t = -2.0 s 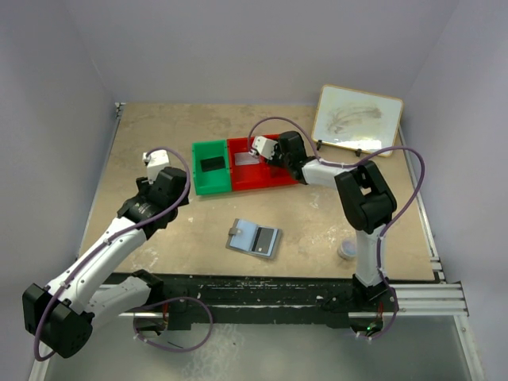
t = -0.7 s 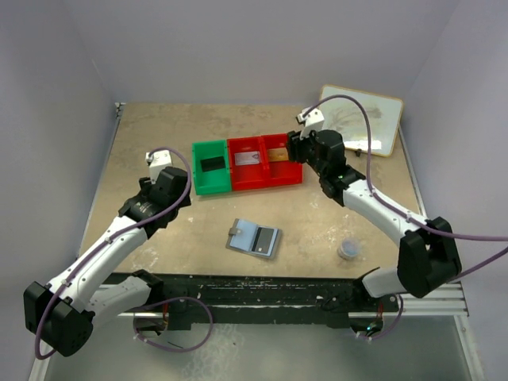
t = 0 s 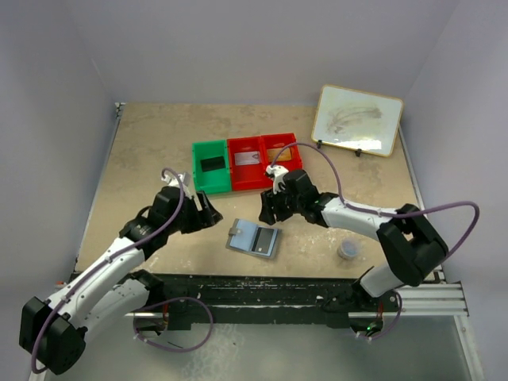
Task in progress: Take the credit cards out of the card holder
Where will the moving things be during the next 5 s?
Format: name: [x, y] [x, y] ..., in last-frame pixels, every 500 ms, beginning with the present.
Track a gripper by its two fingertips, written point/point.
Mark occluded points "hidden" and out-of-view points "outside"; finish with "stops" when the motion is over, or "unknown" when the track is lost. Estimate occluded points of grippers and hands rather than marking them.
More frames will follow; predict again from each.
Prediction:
black card: [264, 240] [264, 240] [258, 243] [247, 247] [244, 251] [245, 250] [246, 251] [245, 248] [248, 239] [243, 235] [249, 240]
robot's left gripper: [204, 222]/[222, 217] [230, 249]/[247, 244] [236, 243]/[251, 236] [239, 229]/[256, 225] [233, 226]/[253, 222] [216, 245]/[232, 239] [227, 253]/[234, 249] [228, 246]/[230, 245] [229, 235]/[231, 234] [225, 231]/[227, 230] [232, 235]/[234, 235]
robot's right gripper: [260, 217]/[271, 211] [261, 228]/[272, 223] [262, 241]/[272, 237] [251, 263]/[259, 259] [254, 262]/[265, 261] [254, 236]/[264, 234] [244, 241]/[253, 238] [245, 243]/[253, 240] [249, 235]/[258, 234] [248, 234]/[256, 233] [249, 224]/[257, 223]

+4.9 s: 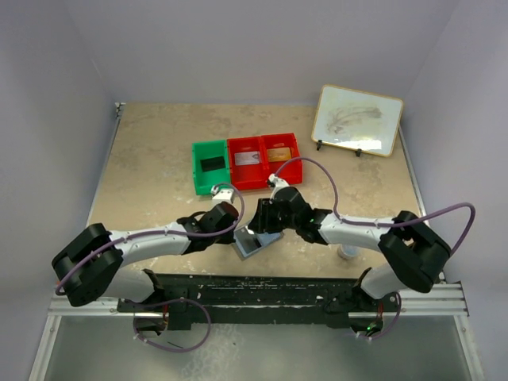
black card: [248, 240] [250, 239] [252, 238] [250, 239] [250, 239] [249, 240] [249, 240] [249, 240] [254, 242] [257, 243] [259, 243]
robot's left gripper: [232, 234]/[233, 234] [227, 231]/[237, 231] [243, 236]/[250, 235] [244, 243]/[248, 242] [243, 242]/[247, 242] [240, 243]/[244, 242] [240, 243]/[244, 242] [239, 243]/[244, 242] [244, 239]/[254, 239] [247, 242]/[254, 242] [251, 243]/[255, 243]
robot's right gripper: [249, 226]/[258, 225] [250, 232]/[258, 231] [251, 233]/[258, 233] [251, 235]/[257, 235] [253, 236]/[259, 236] [253, 234]/[260, 233] [252, 238]/[257, 237] [254, 239]/[255, 239] [259, 242]/[259, 242] [264, 244]/[264, 244] [260, 244]/[263, 244]

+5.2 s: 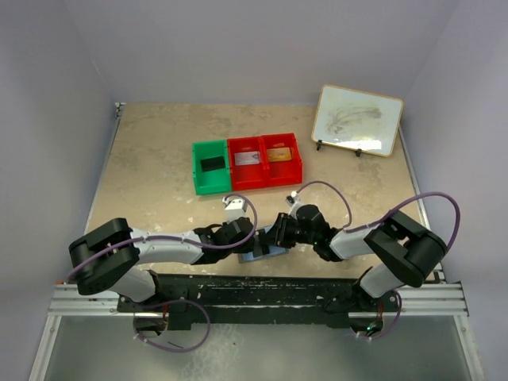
black card: [260, 243] [260, 243] [263, 242] [266, 240] [267, 238] [271, 235] [273, 233] [272, 238] [273, 242] [273, 243] [268, 240]
robot's left gripper: [251, 243]/[255, 243] [250, 243]/[254, 243] [247, 244]/[252, 244] [239, 245]/[250, 245] [245, 246]/[251, 245] [248, 243]/[250, 243] [241, 243]/[250, 243] [249, 238]/[258, 238] [265, 242]/[271, 241] stops
robot's right gripper: [260, 240]/[263, 240] [261, 242]/[262, 242] [266, 239]/[266, 239] [270, 238]/[270, 238] [269, 237]/[269, 237] [271, 234]/[271, 234] [276, 231]/[276, 231] [274, 238]/[274, 238] stops

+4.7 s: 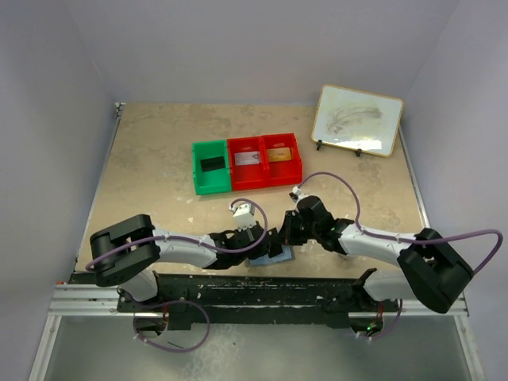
black card: [273, 243] [264, 237] [254, 231] [242, 217] [225, 189] [211, 165] [211, 167] [210, 167] hidden hidden hidden
robot's left gripper: [268, 244]/[270, 243] [256, 235]/[263, 234] [207, 204]/[224, 198] [150, 183]/[174, 173] [119, 197]/[142, 181] [117, 197]/[139, 181] [116, 196]/[139, 180] [118, 196]/[141, 180] stops
robot's right gripper: [274, 241]/[274, 241] [275, 232]/[275, 232] [262, 227]/[262, 227] [248, 213]/[248, 213] [220, 168]/[220, 168] [209, 150]/[209, 150] [209, 155]/[209, 155] [209, 158]/[209, 158] [215, 161]/[215, 161] [215, 163]/[215, 157] [215, 171]/[214, 156]

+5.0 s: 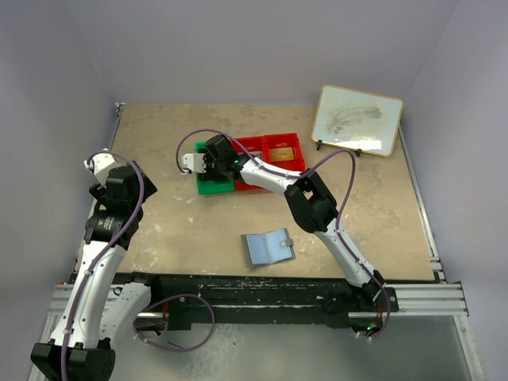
green and red bin set: [249, 164] [249, 163] [250, 162] [253, 164] [258, 167] stops
robot's left gripper: [121, 196]/[144, 181] [122, 196]/[144, 182] [122, 196]/[145, 182] [123, 196]/[145, 182] [123, 196]/[145, 182] [123, 196]/[145, 182] [123, 196]/[146, 182] [125, 196]/[147, 182] [131, 196]/[153, 183] [187, 208]/[206, 201] [221, 233]/[240, 230]
robot's right gripper: [215, 171]/[214, 157] [214, 167]/[215, 152] [214, 162]/[216, 150] [215, 161]/[218, 149] [218, 172]/[221, 160] [223, 176]/[227, 164] [225, 164]/[232, 151] [255, 171]/[280, 161] [276, 206]/[301, 204] [276, 229]/[299, 231] [278, 239]/[294, 242]

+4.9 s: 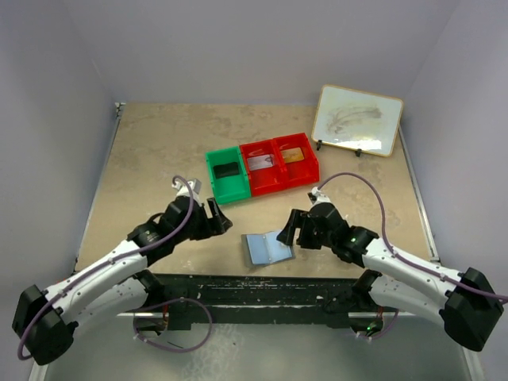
robot's left gripper: [213, 228]/[232, 224] [238, 244]/[253, 242] [246, 248]/[248, 248] [244, 251]/[245, 251] [243, 250]/[244, 250] [245, 248]/[246, 248] [248, 244]/[249, 244] stops
robot's right gripper: [278, 237]/[295, 240] [277, 244]/[292, 246] [275, 248]/[286, 249] [272, 246]/[272, 246] [263, 249]/[264, 249] [271, 230]/[280, 229] [254, 252]/[269, 248] [251, 249]/[262, 246] [258, 243]/[258, 243] [260, 238]/[267, 237] [274, 236]/[284, 236]

